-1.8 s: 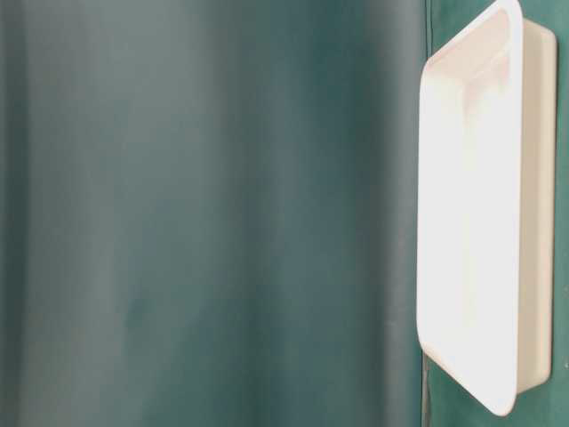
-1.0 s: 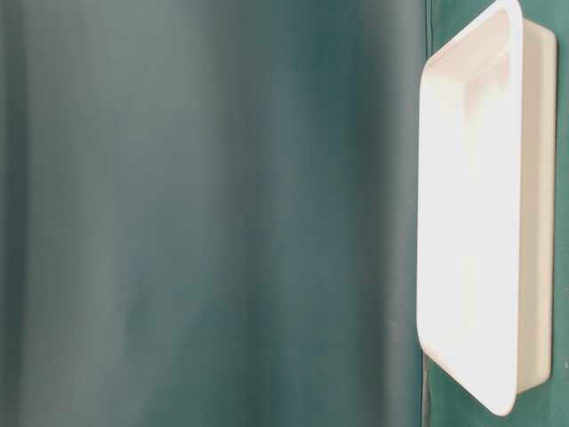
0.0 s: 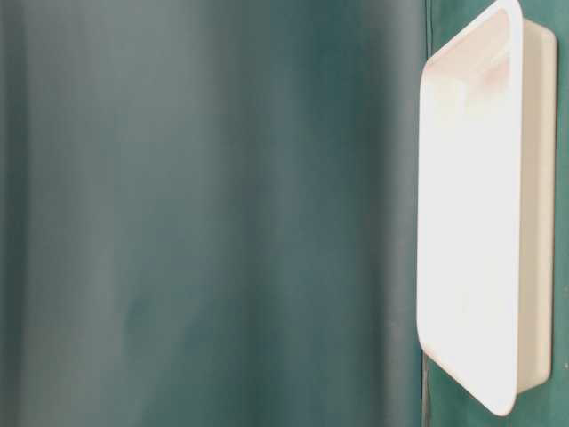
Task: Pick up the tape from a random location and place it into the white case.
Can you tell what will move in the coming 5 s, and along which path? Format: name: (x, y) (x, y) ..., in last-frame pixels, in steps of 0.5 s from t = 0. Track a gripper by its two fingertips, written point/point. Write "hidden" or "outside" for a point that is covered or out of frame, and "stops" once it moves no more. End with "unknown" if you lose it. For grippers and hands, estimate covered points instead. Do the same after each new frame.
left gripper: outside outside outside outside (160, 38)/(181, 67) (245, 30)/(247, 61) (322, 40)/(307, 69) (336, 47)/(317, 74) (337, 48)/(317, 75) (395, 33)/(368, 66) (522, 45)/(499, 75)

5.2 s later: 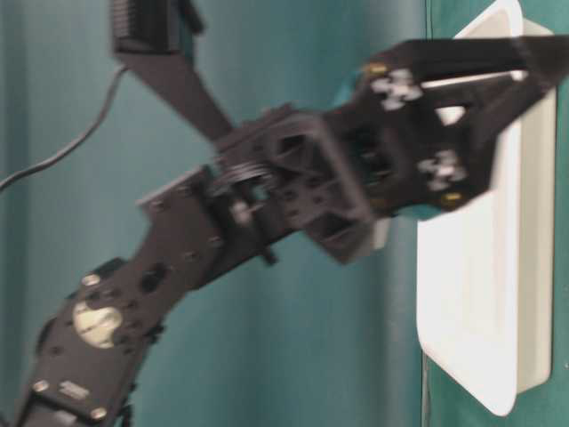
red tape roll: hidden hidden hidden hidden hidden (483, 104) (318, 98) (235, 94) (215, 96) (215, 98) (217, 102)
left gripper: (567, 49)/(547, 78) outside outside outside outside (432, 87)/(405, 109) (343, 80)/(320, 101) (248, 78)/(228, 100) (224, 81)/(205, 103) (225, 82)/(206, 104) (226, 86)/(209, 107)

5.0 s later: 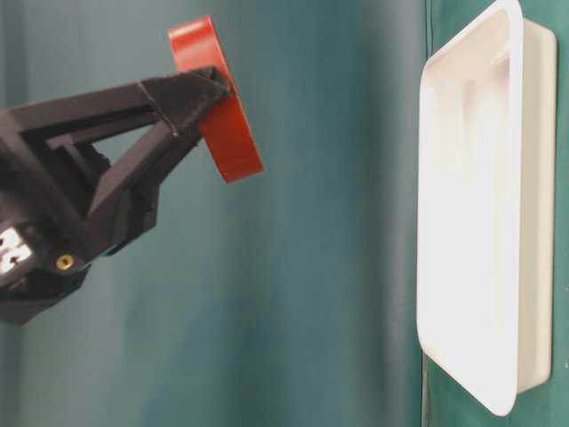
red tape roll: (216, 100) (228, 154) (240, 193) (260, 205) (323, 213) (329, 213) (352, 211) (425, 221) (477, 225) (482, 222) (482, 222)
left gripper: (226, 84)/(208, 105) (236, 137)/(224, 155) (247, 176)/(236, 191) (269, 188)/(257, 202) (337, 196)/(321, 210) (343, 195)/(327, 209) (366, 193)/(350, 207) (444, 203)/(423, 216) (493, 209)/(468, 222) (498, 204)/(461, 222) (395, 205)/(371, 227)

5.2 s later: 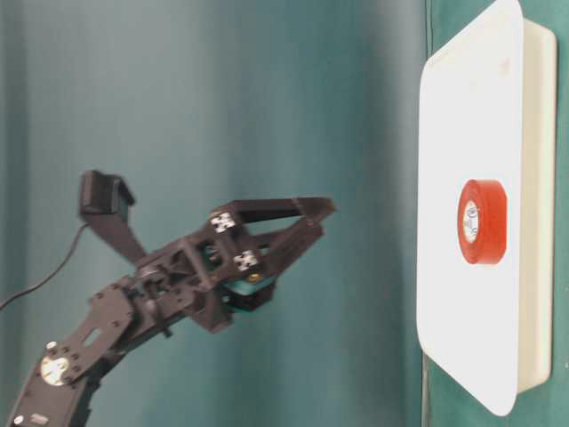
left gripper: (334, 206)/(320, 230) (341, 196)/(326, 215) (352, 200)/(342, 204) outside outside outside outside outside outside outside outside

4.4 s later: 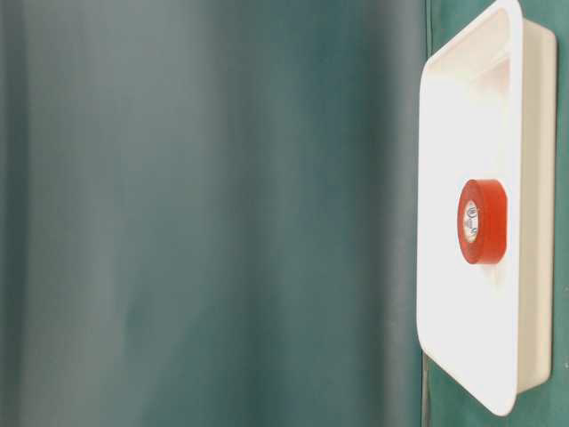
right gripper: outside outside (411, 8)/(397, 16) (440, 3)/(427, 8) (454, 1)/(441, 4) (454, 2)/(441, 6) (519, 3)/(504, 7) outside outside outside outside

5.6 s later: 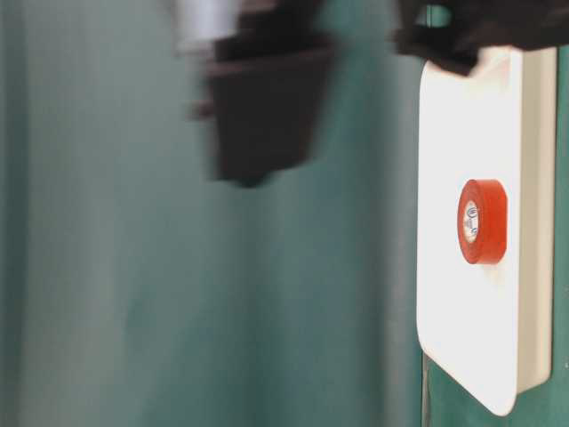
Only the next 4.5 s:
black tape roll: hidden hidden hidden hidden hidden hidden (284, 0) (284, 45) (285, 93) (287, 114)
right gripper: outside outside outside outside outside outside (293, 18)/(287, 14) (292, 64)/(287, 60) (293, 102)/(288, 99) (294, 114)/(290, 112)

